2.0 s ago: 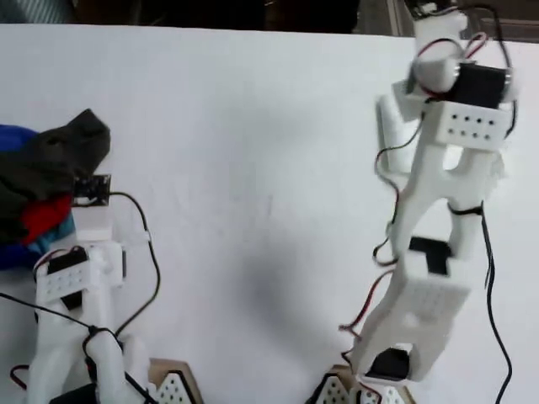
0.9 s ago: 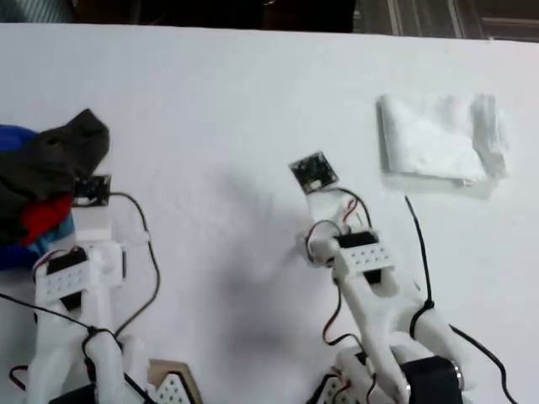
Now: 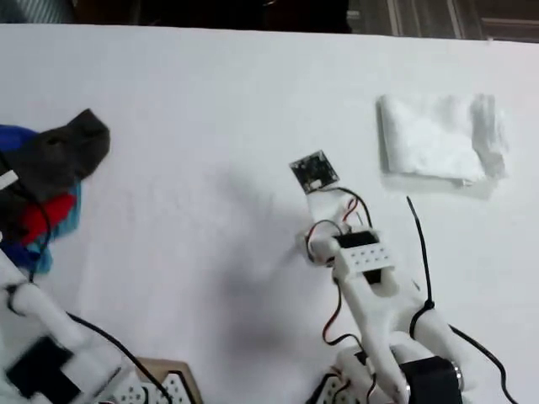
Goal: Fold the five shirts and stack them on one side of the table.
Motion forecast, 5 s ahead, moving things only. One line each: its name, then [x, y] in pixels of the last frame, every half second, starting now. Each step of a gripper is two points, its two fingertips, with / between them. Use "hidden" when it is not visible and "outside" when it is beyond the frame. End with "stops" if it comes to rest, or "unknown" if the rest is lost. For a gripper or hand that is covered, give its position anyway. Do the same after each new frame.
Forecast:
dark olive shirt: [40, 171] [39, 160] [92, 137] [182, 157] [224, 182] [234, 191] [242, 198] stops
left gripper: [19, 217]/[0, 226] outside [140, 94]/[131, 91] [175, 134]/[167, 129] [208, 160]/[200, 154] [233, 174]/[219, 163] [208, 173]/[188, 160] [184, 186]/[166, 173] [188, 217]/[173, 204] [192, 249]/[179, 234] [190, 225]/[181, 217]
right gripper: [307, 245]/[315, 242] [307, 245]/[315, 242] [307, 245]/[315, 242] [317, 239]/[326, 238] [324, 236]/[334, 235] stops

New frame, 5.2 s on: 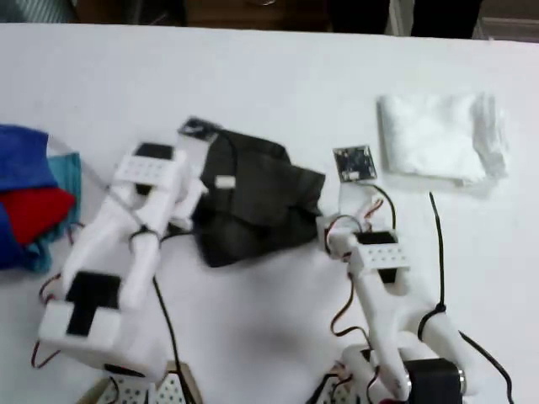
dark olive shirt: [241, 200] [242, 201] [236, 207] [234, 212] [233, 213] [223, 190] [219, 164] [234, 238] [247, 242] [240, 247] [234, 245]
left gripper: [189, 215]/[182, 210] [163, 222]/[157, 217] [128, 258]/[122, 252] [121, 255]/[115, 250] [106, 233]/[100, 227] [92, 188]/[85, 183] [98, 165]/[90, 160] [147, 240]/[141, 234] [174, 279]/[165, 268] [160, 251]/[141, 221] [168, 237]/[151, 217]
right gripper: [324, 236]/[334, 235] [303, 210]/[316, 208] [238, 141]/[258, 136] [228, 171]/[239, 166] [239, 162]/[247, 158] [282, 120]/[290, 117] [326, 84]/[335, 82] [328, 225]/[336, 222] [341, 266]/[351, 263] [335, 246]/[361, 241] [298, 236]/[319, 229]

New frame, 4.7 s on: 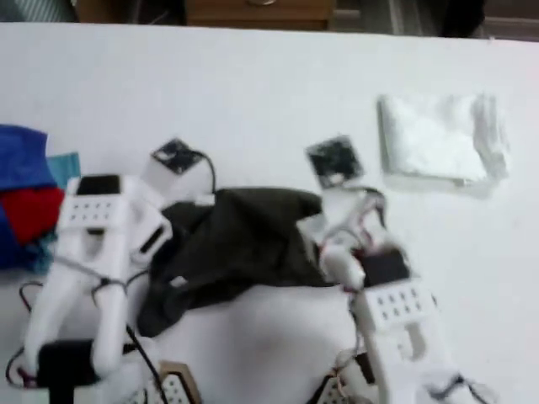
dark olive shirt: [240, 247] [230, 244] [231, 208] [240, 184] [244, 183] stops
left gripper: [173, 251]/[150, 221] [164, 228]/[152, 215] [159, 184]/[152, 178] [157, 171]/[144, 160] [153, 208]/[134, 191] [148, 250]/[125, 229] [146, 247]/[119, 235] [149, 244]/[125, 234] [152, 236]/[138, 229] [147, 227]/[139, 224] [146, 232]/[128, 226]
right gripper: [305, 241]/[335, 231] [293, 232]/[308, 227] [296, 198]/[305, 195] [315, 173]/[324, 171] [335, 172]/[347, 171] [348, 178]/[364, 176] [346, 190]/[365, 188] [346, 190]/[365, 188] [345, 206]/[363, 203] [339, 266]/[355, 262] [337, 279]/[352, 274]

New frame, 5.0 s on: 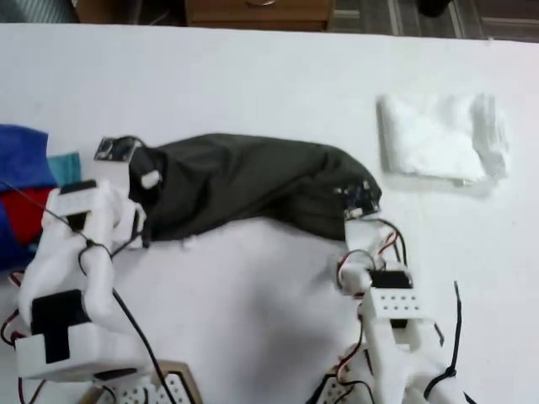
left gripper: [146, 232]/[128, 226] [154, 227]/[136, 221] [154, 223]/[142, 217] [152, 219]/[144, 215] stops
right gripper: [337, 279]/[352, 274] [337, 279]/[352, 274] [338, 276]/[353, 272] [339, 268]/[357, 265] [342, 251]/[362, 248] [345, 234]/[368, 231] [346, 228]/[369, 226] [350, 230]/[367, 228] [353, 231]/[364, 229] [354, 231]/[363, 228] [365, 218]/[373, 216]

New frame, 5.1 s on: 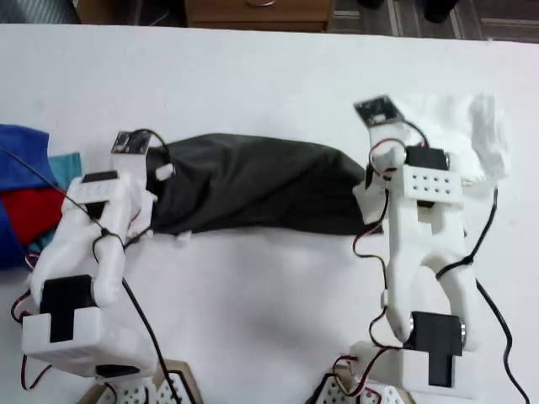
dark olive shirt: [254, 185] [256, 184] [259, 164] [261, 143] [278, 150] [246, 225] [247, 227] [250, 224] [253, 221] stops
left gripper: [152, 219]/[144, 215] [152, 219]/[144, 215] [123, 180]/[115, 177] [94, 141]/[85, 139] [83, 149]/[72, 146] [147, 200]/[139, 197] [149, 207]/[138, 202] [147, 210]/[132, 204] [145, 214]/[128, 206] [146, 225]/[132, 209] [172, 226]/[157, 207]
right gripper: [367, 215]/[376, 213] [368, 214]/[376, 211] [385, 149]/[395, 146] [403, 84]/[413, 82] [451, 61]/[465, 59] [409, 104]/[440, 98] [385, 132]/[410, 126] [364, 158]/[381, 153] [348, 176]/[361, 172] [360, 160]/[378, 155] [360, 170]/[380, 165]

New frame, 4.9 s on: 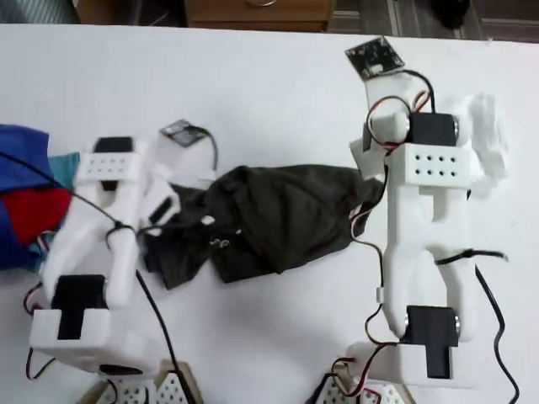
left gripper: [171, 226]/[155, 206] [178, 227]/[163, 209] [175, 228]/[168, 220] [175, 211]/[168, 205] [134, 193]/[127, 187] [139, 204]/[132, 198] [138, 203]/[131, 197] [135, 203]/[128, 197] stops
right gripper: [360, 169]/[379, 164] [363, 173]/[382, 167] [363, 173]/[382, 167] [361, 180]/[381, 175] [316, 221]/[335, 213] [259, 284]/[276, 273] [259, 291]/[275, 279] [259, 286]/[274, 275] [259, 280]/[272, 271] [265, 264]/[273, 258] [265, 255]/[273, 249]

